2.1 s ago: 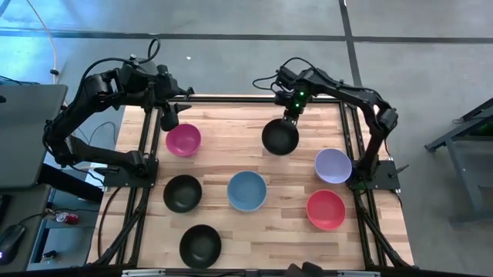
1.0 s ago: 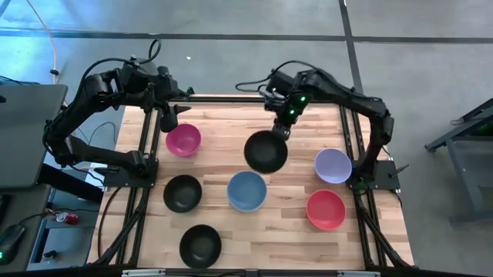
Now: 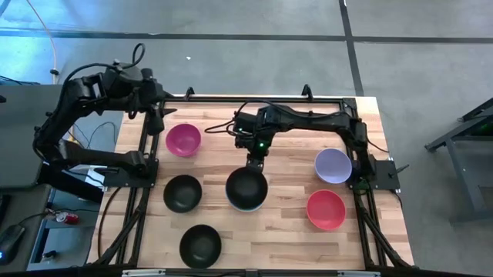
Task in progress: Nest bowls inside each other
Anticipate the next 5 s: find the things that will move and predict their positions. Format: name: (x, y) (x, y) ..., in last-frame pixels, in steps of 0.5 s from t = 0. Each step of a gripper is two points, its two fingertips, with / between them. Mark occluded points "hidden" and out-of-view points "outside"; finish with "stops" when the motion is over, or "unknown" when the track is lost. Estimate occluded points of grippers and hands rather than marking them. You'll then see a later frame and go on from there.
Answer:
robot's left gripper: (174, 97)/(176, 109) (168, 97)/(171, 109) (168, 97)/(170, 109) (167, 97)/(170, 109) (166, 98)/(169, 110) (166, 98)/(169, 110) (165, 98)/(168, 110) (168, 103)/(171, 114) (172, 103)/(176, 112) (177, 112)/(180, 119) (179, 119)/(181, 125)
robot's right gripper: (250, 168)/(250, 168) (250, 174)/(250, 174) (250, 174)/(250, 174) (249, 172)/(249, 172) (251, 174)/(251, 174) (249, 172)/(249, 172) (248, 169)/(249, 165) (250, 143)/(250, 138) (259, 112)/(259, 106) (269, 96)/(270, 90) (269, 94)/(269, 88)

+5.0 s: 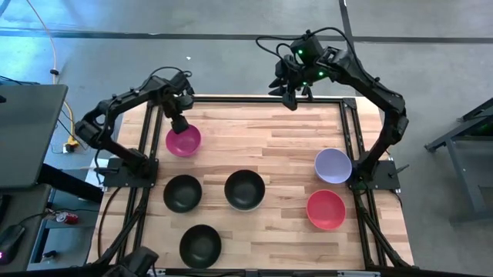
magenta bowl: (183, 140) (183, 140) (183, 140) (183, 140) (184, 142) (186, 142) (191, 137) (200, 136) (214, 146) (224, 156) (230, 166)
robot's left gripper: (179, 119)/(181, 125) (179, 120)/(182, 126) (180, 121)/(183, 127) (181, 123)/(184, 129) (182, 125)/(184, 130) (183, 128)/(183, 128) (183, 123)/(183, 123) (194, 119)/(194, 119) (210, 124)/(210, 124) (232, 140)/(232, 140) (239, 153)/(239, 153)
robot's right gripper: (269, 94)/(269, 88) (269, 94)/(269, 88) (269, 94)/(269, 88) (269, 94)/(269, 88) (270, 96)/(271, 90) (270, 96)/(271, 90) (270, 90)/(271, 84) (279, 77)/(280, 72) (288, 67)/(290, 62) (287, 68)/(289, 63) (284, 69)/(286, 65)

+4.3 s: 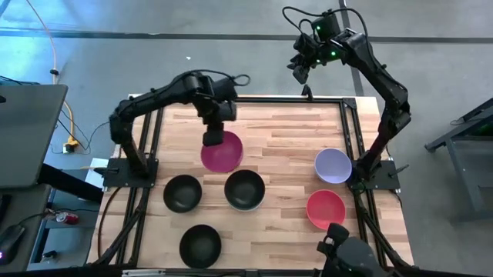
magenta bowl: (222, 152) (228, 162) (234, 172) (240, 182) (243, 185) stops
robot's left gripper: (223, 134)/(223, 134) (238, 149)/(238, 149) (243, 159)/(243, 159) (245, 164)/(245, 164) (249, 168)/(249, 168) (250, 172)/(250, 172) (251, 170)/(250, 172) (251, 165)/(249, 170) (244, 134)/(241, 144) (191, 94)/(193, 106) (184, 101)/(185, 113)
robot's right gripper: (288, 67)/(290, 62) (285, 70)/(287, 65) (284, 68)/(286, 64) (284, 69)/(286, 64) (284, 70)/(287, 65) (284, 70)/(287, 65) (285, 70)/(287, 66) (285, 70)/(287, 66) (288, 75)/(290, 71) (308, 91)/(313, 88) (297, 103)/(300, 99)

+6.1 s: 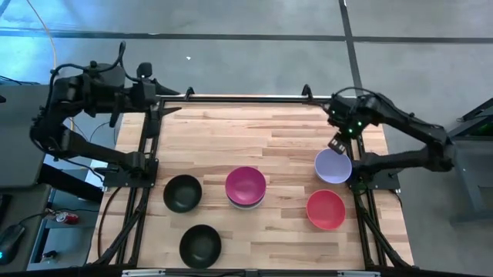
lavender bowl: (333, 165) (333, 165) (333, 165) (333, 165) (333, 165) (333, 166) (333, 166) (323, 162) (313, 157) (303, 153) (301, 148)
robot's left gripper: (180, 94)/(182, 107) (196, 101)/(197, 113) (202, 103)/(203, 115) (202, 103)/(202, 115) (202, 104)/(203, 116) (202, 105)/(203, 116) (201, 105)/(202, 117) (201, 106)/(202, 117) (201, 107)/(202, 118) (199, 109)/(199, 121) (186, 108)/(187, 119)
robot's right gripper: (338, 143)/(342, 139) (337, 152)/(340, 148) (334, 150)/(337, 145) (333, 150)/(335, 146) (331, 150)/(332, 146) (330, 153)/(331, 148) (328, 152)/(330, 148) (329, 150)/(329, 150) (325, 147)/(325, 147) (312, 140)/(312, 140) (313, 138)/(313, 138)

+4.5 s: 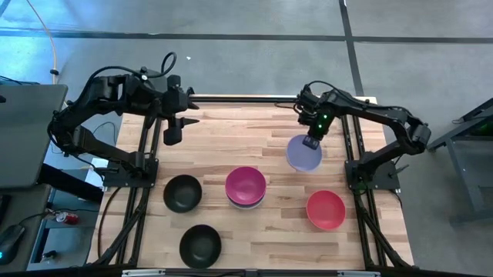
lavender bowl: (303, 153) (301, 148) (270, 152) (263, 164) (256, 175) (251, 178) (248, 182) (250, 182) stops
robot's left gripper: (199, 109)/(199, 121) (186, 108)/(187, 119) (172, 118)/(173, 129) (167, 119)/(169, 129) (172, 121)/(173, 130) stops
robot's right gripper: (312, 140)/(312, 140) (313, 138)/(313, 138) (283, 141)/(283, 141) (271, 156)/(271, 156) (268, 164)/(268, 164) (263, 165)/(263, 165) (259, 170)/(259, 170) (262, 167)/(262, 167) (265, 168)/(265, 168) stops

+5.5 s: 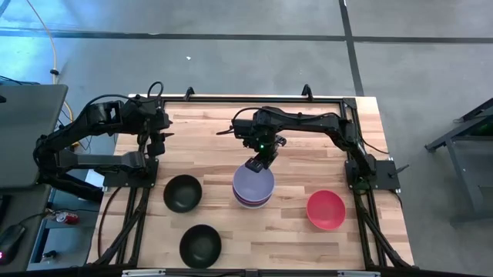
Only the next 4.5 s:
robot's left gripper: (172, 123)/(174, 133) (173, 125)/(174, 135) (171, 127)/(172, 136) (173, 132)/(174, 142) (176, 130)/(177, 140) (179, 135)/(179, 145) (172, 150)/(173, 158) (174, 155)/(175, 163) (180, 164)/(181, 172) (182, 169)/(183, 178)
robot's right gripper: (266, 169)/(266, 169) (266, 170)/(266, 170) (267, 170)/(267, 170) (268, 171)/(268, 171) (262, 169)/(265, 166) (255, 160)/(256, 156) (249, 149)/(248, 144) (237, 131)/(235, 126) (236, 100)/(235, 95) (242, 91)/(241, 85)

